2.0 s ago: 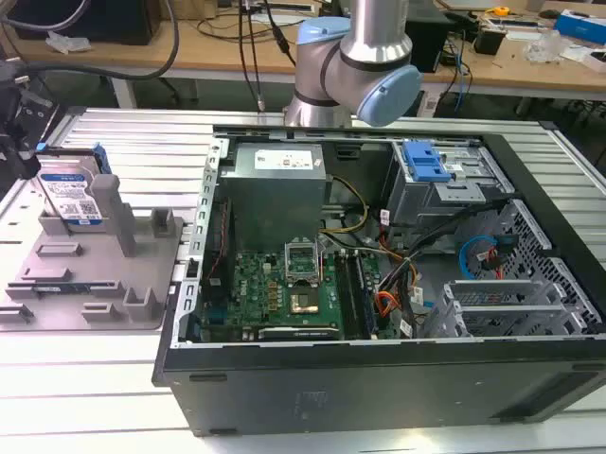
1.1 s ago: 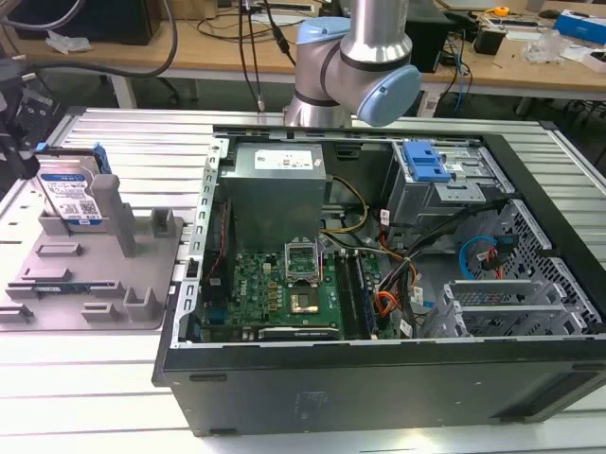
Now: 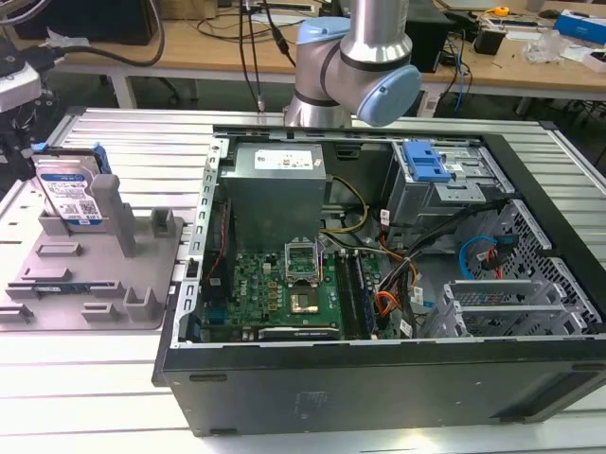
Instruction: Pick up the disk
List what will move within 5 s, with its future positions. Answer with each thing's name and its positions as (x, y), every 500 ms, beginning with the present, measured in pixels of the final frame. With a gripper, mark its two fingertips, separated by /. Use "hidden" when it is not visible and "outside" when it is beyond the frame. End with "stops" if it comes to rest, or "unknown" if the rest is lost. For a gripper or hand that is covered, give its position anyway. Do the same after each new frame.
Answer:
black robot gripper: (29, 178)/(0, 175) (35, 176)/(0, 181) (40, 174)/(1, 186) (42, 173)/(4, 188) (44, 172)/(7, 190) (46, 170)/(10, 193) (47, 169)/(15, 194) (47, 169)/(20, 196) (46, 170)/(23, 196) (44, 170)/(25, 197) (46, 163)/(27, 189)

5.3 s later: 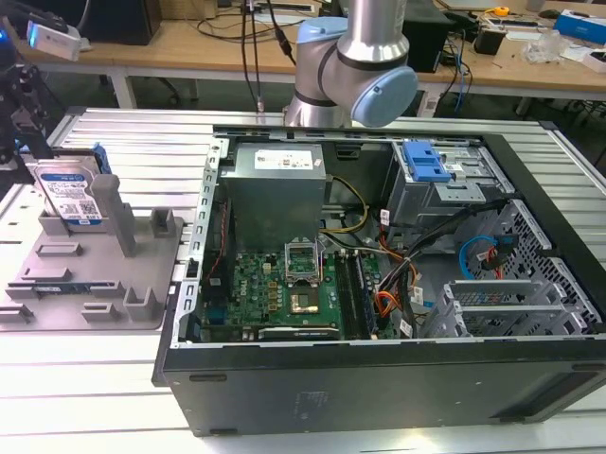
black robot gripper: (47, 158)/(28, 183) (49, 150)/(30, 173) (46, 143)/(27, 164) (37, 137)/(18, 157) (37, 137)/(18, 157) (38, 137)/(19, 157) (40, 137)/(21, 157) (42, 140)/(24, 160) (45, 142)/(28, 163) (47, 145)/(30, 166) (49, 148)/(32, 169)

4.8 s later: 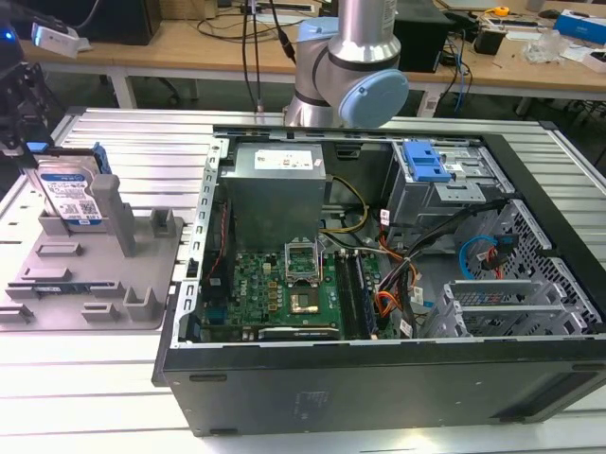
black robot gripper: (48, 147)/(31, 167) (50, 150)/(33, 170) (52, 152)/(35, 173) (53, 154)/(36, 175) (54, 156)/(37, 177) (55, 158)/(38, 180) (55, 159)/(39, 181) (54, 161)/(41, 181) (51, 164)/(43, 179) stops

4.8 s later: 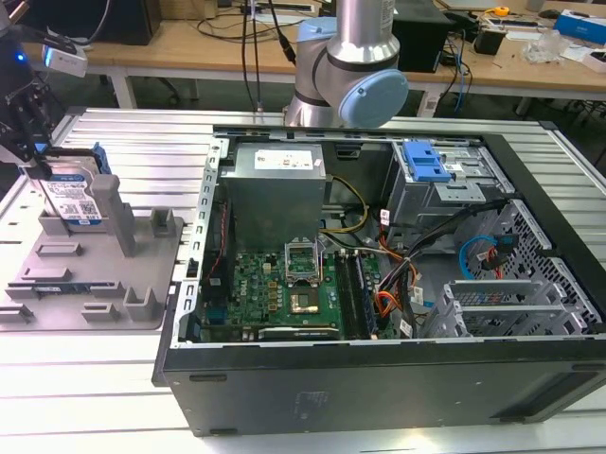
hard disk in blue caddy: (70, 191) (70, 191) (69, 188) (66, 182) (58, 160) (49, 139) (39, 118) (27, 96) (17, 73) (11, 58) (10, 55)
black robot gripper: (50, 165)/(44, 179) (50, 165)/(44, 179) (48, 161)/(41, 175) (44, 154)/(38, 168) (31, 130)/(24, 143) (18, 105)/(10, 118) (9, 91)/(2, 103) outside outside outside outside

